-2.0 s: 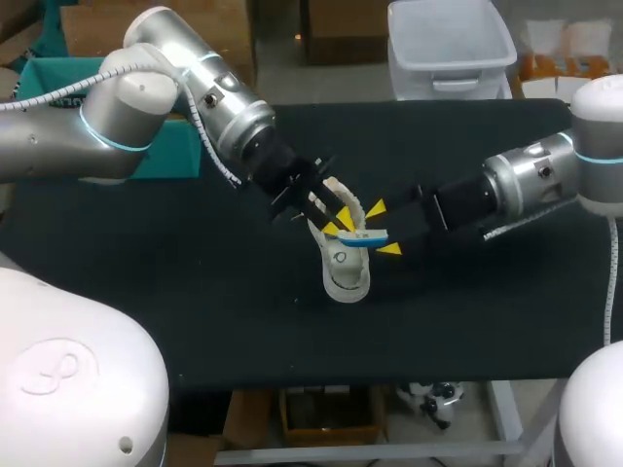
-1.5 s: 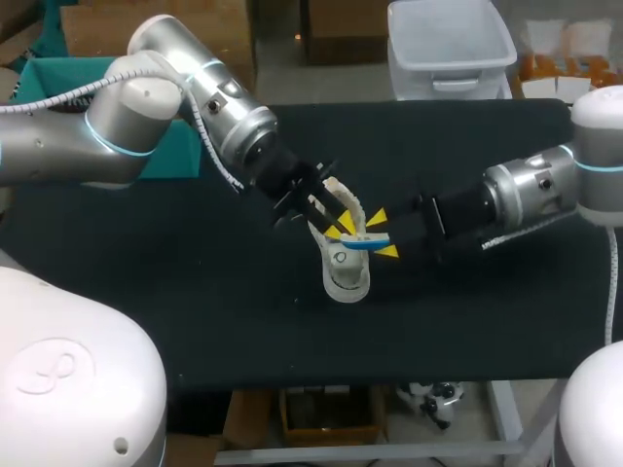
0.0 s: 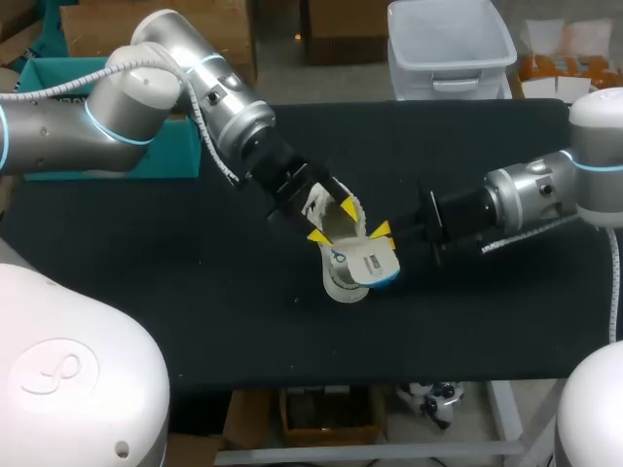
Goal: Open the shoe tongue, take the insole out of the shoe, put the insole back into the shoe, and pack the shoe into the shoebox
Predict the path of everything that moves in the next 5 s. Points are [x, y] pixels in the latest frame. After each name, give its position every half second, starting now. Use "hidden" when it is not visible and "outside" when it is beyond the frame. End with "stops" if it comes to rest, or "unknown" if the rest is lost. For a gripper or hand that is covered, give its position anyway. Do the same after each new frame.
robot's left gripper: [341, 226] [337, 222] [337, 222] [325, 205] [326, 204] [316, 199] [320, 180] [322, 174] [323, 163] [310, 155] [314, 149]

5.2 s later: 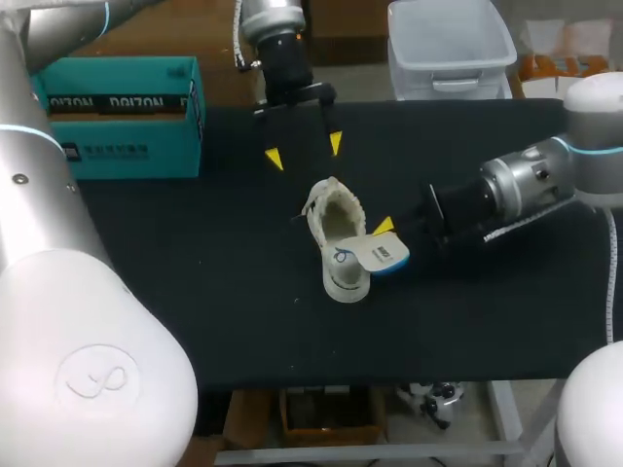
white and blue insole: [373, 250] [373, 252] [375, 255] [375, 256] [371, 248] [364, 252] [354, 251] [349, 251] [347, 251] [348, 248] [350, 244]
robot's left gripper: [309, 152] [297, 167] [290, 197] [287, 199] [300, 232] [297, 239] [305, 243] [308, 243] [318, 238] [330, 236] [333, 238]
robot's right gripper: [381, 239] [381, 239] [382, 241] [382, 242] [385, 241] [372, 245] stops

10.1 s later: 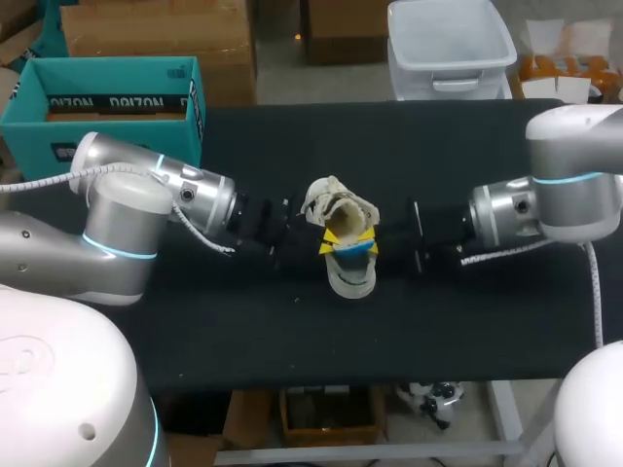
robot's left gripper: [333, 242] [337, 244] [341, 248] [342, 248] [340, 248] [343, 249] [344, 249] [346, 250] [345, 248] [349, 249] [351, 249]
robot's right gripper: [365, 245] [367, 253] [371, 255] [368, 253] [364, 249] [370, 257] [378, 258] [375, 255] [370, 249] [371, 254] [381, 258]

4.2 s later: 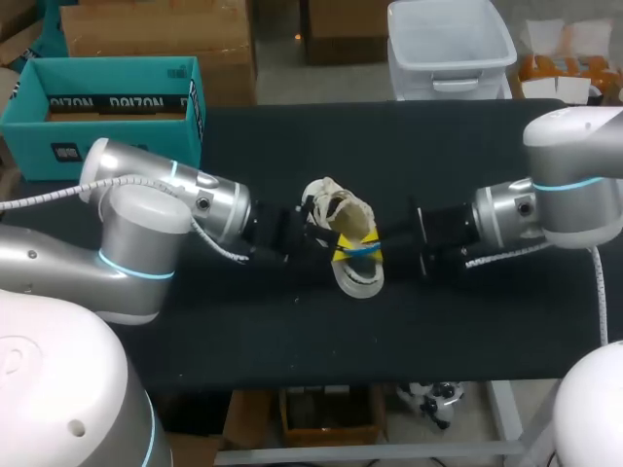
robot's left gripper: [346, 248] [350, 249] [350, 250] [343, 244] [328, 236] [329, 237] [327, 238] [291, 217] stops
robot's right gripper: [369, 250] [376, 256] [380, 258] [374, 256] [374, 259] [369, 259] [377, 256] [360, 255] [354, 268] [353, 261] [375, 242]

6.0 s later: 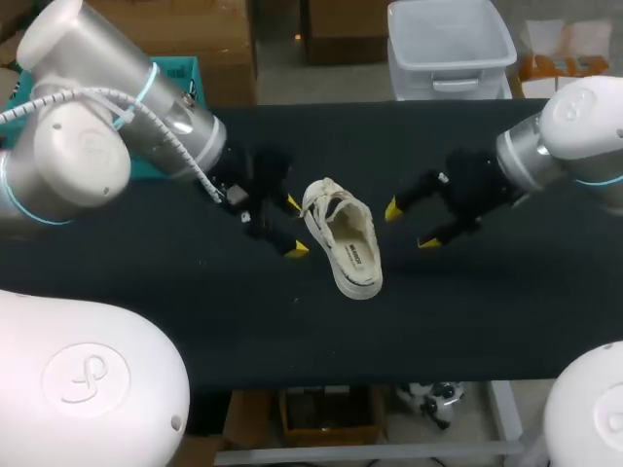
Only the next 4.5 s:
robot's left gripper: [296, 226] [317, 232] [306, 237] [312, 229] [322, 228] [335, 233] [329, 227] [324, 226] [328, 225] [328, 214]
robot's right gripper: [410, 229] [424, 221] [434, 215] [431, 220] [437, 218] [439, 215] [437, 215] [441, 216] [446, 219] [448, 224]

